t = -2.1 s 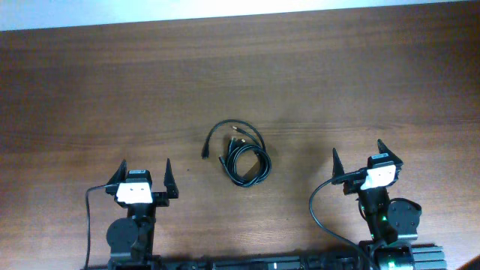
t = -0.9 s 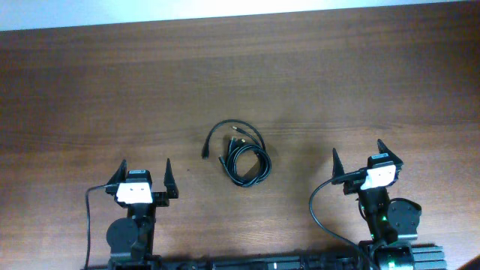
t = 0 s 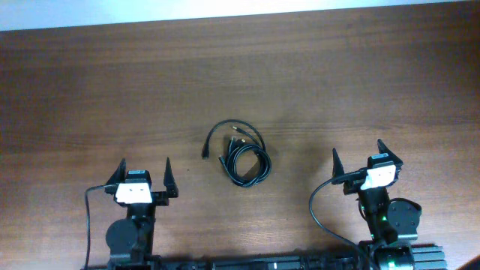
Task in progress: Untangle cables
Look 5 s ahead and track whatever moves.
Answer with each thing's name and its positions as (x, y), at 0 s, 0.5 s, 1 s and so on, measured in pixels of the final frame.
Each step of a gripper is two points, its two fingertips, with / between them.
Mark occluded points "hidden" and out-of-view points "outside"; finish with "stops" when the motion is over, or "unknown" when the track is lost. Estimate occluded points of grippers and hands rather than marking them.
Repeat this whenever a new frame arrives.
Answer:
black cable with black plugs: (241, 154) (241, 154) (241, 154) (239, 150) (231, 138) (230, 137) (229, 134) (230, 128) (223, 125) (226, 131) (236, 136)
black cable with silver plug: (247, 161) (247, 161) (247, 161) (244, 156) (235, 142) (234, 141) (233, 137) (236, 129) (229, 123) (231, 131) (240, 137)
coiled black cable: (247, 160) (247, 160) (247, 160) (244, 155) (236, 141) (235, 140) (234, 136) (237, 128) (231, 121) (232, 130) (242, 136)
robot's left gripper: (127, 160)/(167, 159) (150, 127)/(189, 134) (205, 169)/(234, 157) (227, 165)/(227, 165) (217, 117)/(239, 126) (229, 130)/(238, 138) (213, 116)/(229, 126) (219, 106)/(220, 106) (215, 119)/(216, 119) (210, 131)/(211, 131) (225, 129)/(226, 129)
robot's right gripper: (335, 149)/(375, 141) (336, 149)/(376, 141) (336, 149)/(376, 141) (336, 149)/(376, 141) (336, 149)/(376, 141) (336, 149)/(376, 141) (336, 149)/(376, 141) (336, 149)/(376, 141) (335, 148)/(371, 143) (307, 155)/(319, 158) (264, 135)/(275, 133)

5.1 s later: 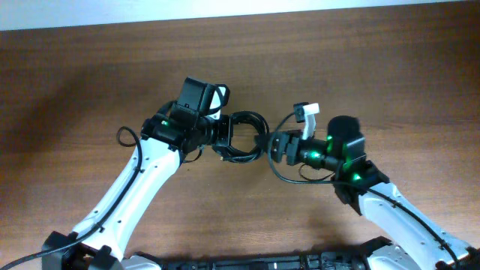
black cable with black plugs: (237, 137) (232, 139) (227, 141) (214, 148) (212, 147) (211, 148) (216, 141) (226, 130) (228, 133) (223, 141) (230, 156)
black cable with silver plug: (241, 138) (235, 141) (229, 143) (219, 149) (217, 147) (217, 147) (221, 141) (229, 131) (229, 134) (225, 144) (234, 158)
coiled black cable: (243, 137) (237, 139) (231, 142) (222, 146) (220, 144) (220, 144) (224, 137) (231, 126) (232, 130) (229, 140) (240, 155)
robot's left gripper: (228, 129)/(229, 129) (193, 124)/(194, 124) (218, 129)/(219, 129) (153, 134)/(153, 134) (182, 138)/(216, 130) (194, 140)/(205, 136) (195, 116)/(195, 116) (230, 118)/(230, 118) (179, 114)/(179, 114) (211, 122)/(211, 122) (193, 130)/(214, 130)
robot's right gripper: (255, 139)/(267, 137) (246, 143)/(253, 140) (252, 133)/(258, 130) (255, 149)/(255, 149) (251, 151)/(265, 148) (251, 152)/(267, 149) (252, 146)/(275, 135) (249, 124)/(263, 116) (267, 138)/(274, 135) (239, 143)/(268, 130) (231, 144)/(256, 128)

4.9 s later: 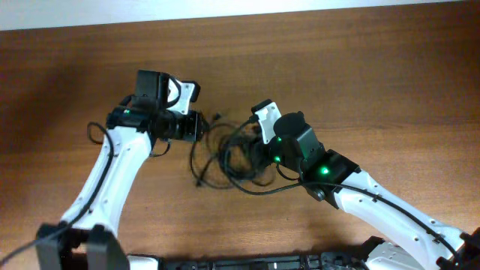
black cable with black plugs: (229, 154) (237, 160) (228, 152) (223, 146) (202, 136) (206, 151) (207, 150) (207, 132) (213, 117) (222, 111) (225, 101)
black cable with silver plug: (233, 157) (240, 162) (229, 157) (224, 151) (205, 141) (207, 155) (208, 154) (209, 137) (215, 123) (225, 120) (236, 111)
coiled black cable: (239, 154) (244, 157) (235, 151) (229, 144) (209, 132) (211, 147) (211, 146) (212, 128) (218, 115) (227, 114) (235, 105)
robot's left gripper: (198, 125)/(207, 126) (214, 155)/(231, 155) (218, 137)/(219, 137) (221, 140)/(222, 140) (184, 122)/(184, 122) (189, 126)/(211, 118) (178, 152)/(187, 146) (190, 152)/(190, 152) (196, 114)/(196, 114) (196, 103)/(197, 103) (206, 83)/(206, 83)
robot's right gripper: (236, 139)/(251, 130) (264, 125)/(296, 111) (242, 158)/(264, 142) (256, 141)/(282, 129) (238, 132)/(264, 118) (233, 141)/(255, 127) (238, 143)/(263, 131) (239, 145)/(264, 132) (232, 142)/(257, 147) (275, 127)/(299, 130) (281, 133)/(312, 137)

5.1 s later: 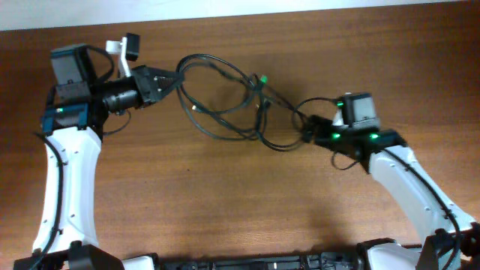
black cable with black plugs: (225, 99) (219, 118) (214, 132) (213, 122) (212, 112) (204, 108) (147, 103) (89, 97) (66, 94) stops
black cable with silver plug: (239, 109) (232, 143) (227, 170) (232, 170) (237, 171) (241, 170) (253, 163) (265, 157) (271, 154) stops
coiled black cable: (236, 103) (240, 118) (243, 128) (241, 125) (239, 121) (239, 119) (255, 114) (271, 109) (277, 107) stops
robot's left gripper: (183, 78)/(184, 78) (198, 108)/(211, 103) (159, 143)/(195, 127) (222, 148)/(222, 148) (188, 89)/(188, 89) (176, 88)/(176, 88) (99, 77)/(99, 77) (18, 69)/(18, 69) (3, 99)/(25, 65) (193, 77)/(227, 82) (171, 121)/(210, 133)
robot's right gripper: (306, 129)/(336, 140) (302, 128)/(325, 132) (301, 128)/(324, 133) (301, 129)/(324, 133) (254, 138)/(278, 130) (272, 95)/(304, 97) (285, 123)/(316, 124) (257, 150)/(288, 140) (261, 142)/(293, 143) (328, 144)/(363, 157) (333, 144)/(371, 154)

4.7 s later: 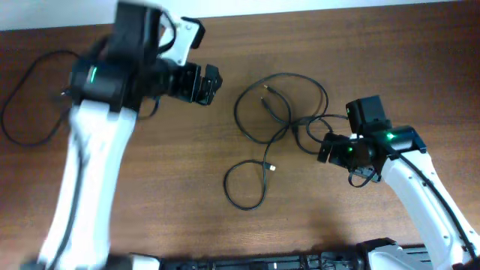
black cable with black plugs: (66, 94) (66, 94) (66, 94) (66, 94) (66, 94) (66, 94) (66, 94) (66, 94) (66, 94) (66, 94) (60, 86)
black cable with silver plug: (271, 154) (271, 154) (271, 154) (269, 115) (196, 103) (83, 118) (30, 163) (47, 182) (53, 181) stops
coiled black cable: (277, 107) (277, 107) (277, 107) (293, 104) (263, 119) (239, 129) stops
robot's left gripper: (183, 70)/(222, 82) (217, 116)/(248, 129) (272, 129)/(292, 139) (272, 81)/(272, 81) (252, 70)/(252, 70) (136, 76)/(138, 76) outside (21, 199)/(19, 192) (23, 119)/(36, 86) (4, 142)/(23, 120) (4, 122)/(4, 122)
robot's right gripper: (322, 154)/(358, 168) (354, 140)/(394, 153) (351, 139)/(390, 152) (350, 142)/(390, 154) (295, 108)/(311, 106) (331, 127)/(345, 131) (330, 133)/(344, 138) (330, 138)/(344, 143) (326, 139)/(346, 147) (326, 142)/(346, 151) (326, 141)/(346, 151)

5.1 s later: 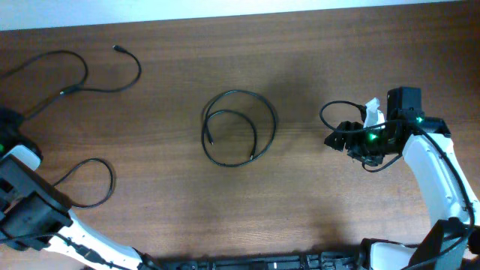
coiled black cable: (239, 129) (239, 129) (239, 129) (234, 113) (212, 96) (177, 110) (149, 121) stops
robot's left gripper: outside (68, 58)/(94, 42) (191, 85)/(215, 108) (210, 114)/(218, 123) (148, 94)/(148, 94) (93, 102)/(131, 90) (77, 229)/(128, 213) (70, 228)/(125, 218) (118, 162)/(158, 156) (122, 161)/(163, 158) (127, 160)/(167, 160)

